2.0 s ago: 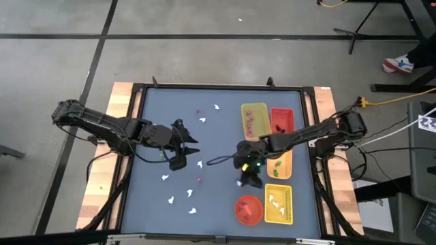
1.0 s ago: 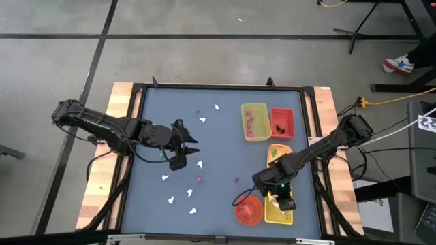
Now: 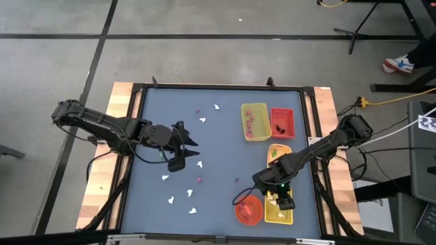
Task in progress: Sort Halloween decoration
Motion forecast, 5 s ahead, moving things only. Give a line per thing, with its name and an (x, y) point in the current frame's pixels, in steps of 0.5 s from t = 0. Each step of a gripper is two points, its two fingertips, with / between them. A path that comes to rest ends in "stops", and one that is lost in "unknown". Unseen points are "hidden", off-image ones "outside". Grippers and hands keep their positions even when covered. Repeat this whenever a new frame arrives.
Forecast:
robot's left gripper: (199, 147)/(199, 154) (198, 168)/(197, 175) (186, 191)/(185, 198) (174, 208)/(172, 215) (171, 200)/(171, 207) (169, 199)/(170, 206) (171, 197)/(172, 204) stops

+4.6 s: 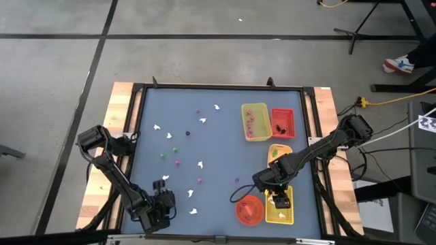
white ghost figure: hidden hidden (174, 200) (176, 199) (181, 199) (191, 201) (204, 194) (217, 187) (230, 180) (249, 186) (261, 192)
robot's left gripper: (173, 199)/(173, 205) (173, 200)/(173, 204) (174, 201)/(175, 204) (176, 200)/(176, 203) (181, 200)/(182, 204) (192, 202)/(193, 206) (209, 199)/(210, 203) (223, 189)/(224, 193) (231, 182)/(232, 185) (249, 187)/(250, 191) (271, 194)/(271, 198)
robot's right gripper: (277, 204)/(276, 195) (277, 204)/(276, 195) (277, 204)/(275, 195) (276, 204)/(274, 195) (274, 206)/(272, 197) (259, 205)/(254, 195) (244, 195)/(239, 185) (251, 190)/(245, 180) (263, 176)/(257, 164) (272, 170)/(267, 157) (272, 169)/(267, 157)

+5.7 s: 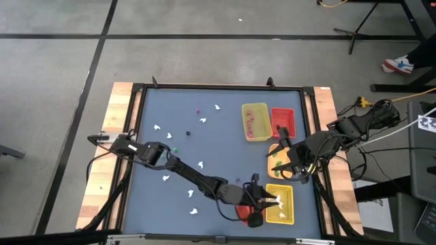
white ghost figure: (278, 199) (276, 197) (275, 194) (275, 194) (275, 194) (276, 205) (277, 212) stops
robot's left gripper: (278, 199)/(279, 203) (275, 197)/(275, 201) (275, 194)/(275, 198) (275, 194)/(276, 198) (275, 195)/(275, 198) (274, 193)/(275, 199) (275, 191)/(275, 199) (275, 190)/(275, 198) (264, 178)/(265, 186) (234, 186)/(235, 194) (208, 186)/(211, 193)

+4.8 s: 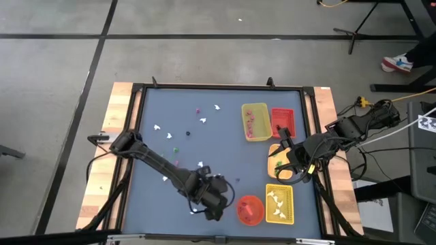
robot's left gripper: (215, 188)/(217, 196) (198, 184)/(202, 190) (196, 179)/(199, 185) (200, 177)/(203, 183) (200, 178)/(202, 182) (201, 179)/(201, 180) (210, 180)/(210, 181) (238, 159)/(238, 160) (260, 121)/(261, 122) (261, 113)/(262, 114) (259, 113)/(261, 116)
robot's right gripper: (275, 169)/(269, 157) (275, 169)/(270, 157) (275, 169)/(270, 157) (275, 169)/(270, 157) (275, 169)/(270, 157) (275, 168)/(270, 157) (281, 166)/(276, 155) (292, 160)/(286, 149) (292, 161)/(286, 150) stops

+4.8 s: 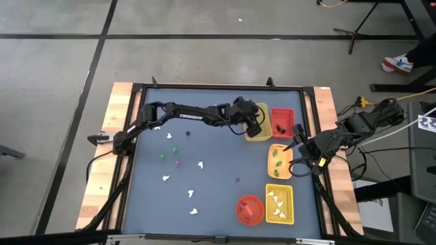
robot's left gripper: (259, 114)/(260, 115) (259, 111)/(262, 117) (258, 109)/(261, 114) (247, 107)/(249, 114) (227, 119)/(229, 127) (208, 149)/(210, 156) (190, 159)/(193, 166) stops
robot's right gripper: (289, 163)/(283, 152) (289, 163)/(283, 152) (288, 163)/(283, 152) (275, 167)/(270, 156) (260, 172)/(256, 161) (250, 180)/(245, 170) (240, 183)/(235, 174) (239, 185)/(234, 176) (239, 186)/(234, 177) (237, 185)/(234, 178) (237, 183)/(235, 180)

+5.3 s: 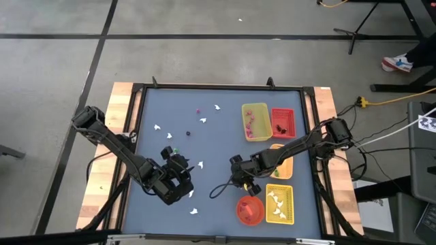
robot's left gripper: (191, 161)/(194, 167) (191, 161)/(194, 167) (191, 161)/(194, 167) (191, 161)/(194, 167) (190, 165)/(193, 171) (189, 166)/(192, 172) (189, 166)/(192, 172) (189, 166)/(192, 172) (193, 152)/(197, 158) (194, 134)/(198, 139) (191, 125)/(194, 130)
robot's right gripper: (236, 182)/(235, 180) (236, 181)/(236, 181) (236, 181)/(236, 181) (241, 196)/(241, 196) (246, 211)/(246, 211) (247, 212)/(246, 211) (249, 215)/(244, 208) (249, 214)/(244, 208) (256, 209)/(250, 202) (259, 193)/(253, 186) (256, 177)/(253, 169)

